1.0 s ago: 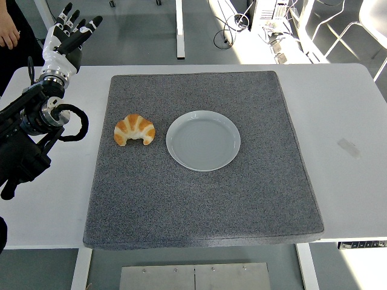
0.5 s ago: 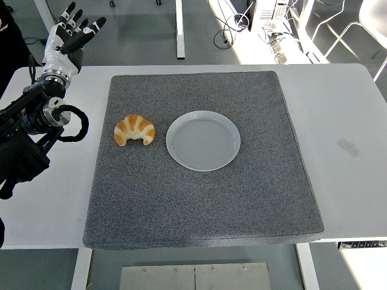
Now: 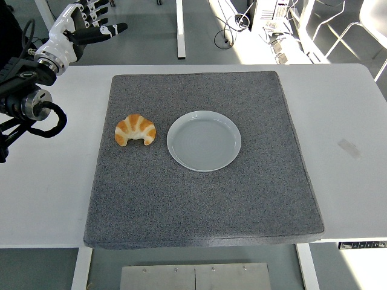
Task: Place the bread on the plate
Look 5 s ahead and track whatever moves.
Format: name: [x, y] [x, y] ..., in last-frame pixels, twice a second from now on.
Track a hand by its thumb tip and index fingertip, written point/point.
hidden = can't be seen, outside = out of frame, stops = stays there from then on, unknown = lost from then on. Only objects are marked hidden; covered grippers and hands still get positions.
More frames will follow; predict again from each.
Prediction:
golden croissant: [135, 129] [135, 129] [135, 129] [135, 129] [135, 129] [135, 129] [135, 129] [136, 131] [138, 124] [149, 105] [180, 111]
white and black robot hand (right): [127, 25]/[109, 1] [135, 65]/[127, 19] [130, 111]/[137, 68] [123, 132]/[136, 92] [123, 139]/[138, 101] [128, 139]/[143, 104] [133, 141]/[148, 111] [136, 138]/[148, 119] [139, 129]/[149, 112] [150, 109]/[159, 92] [182, 114]/[192, 98]
human hand (left): outside [16, 13]/[13, 17] [23, 9]/[22, 15] [18, 11]/[16, 17] [17, 12]/[15, 18] [17, 13]/[16, 18] [18, 13]/[16, 19] [15, 14]/[13, 19] stops

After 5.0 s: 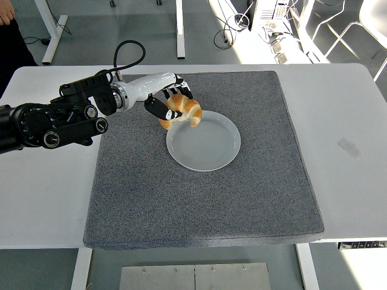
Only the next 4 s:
golden croissant: [180, 111] [198, 122] [200, 132] [198, 137] stops
white and black robot hand (right): [182, 114]/[192, 98] [199, 126]/[210, 110] [202, 136]/[213, 121] [200, 141]/[211, 124] [206, 128]/[218, 88] [192, 77]/[186, 36] [141, 43]/[116, 15] [122, 29]/[93, 7] [111, 24]/[79, 4]

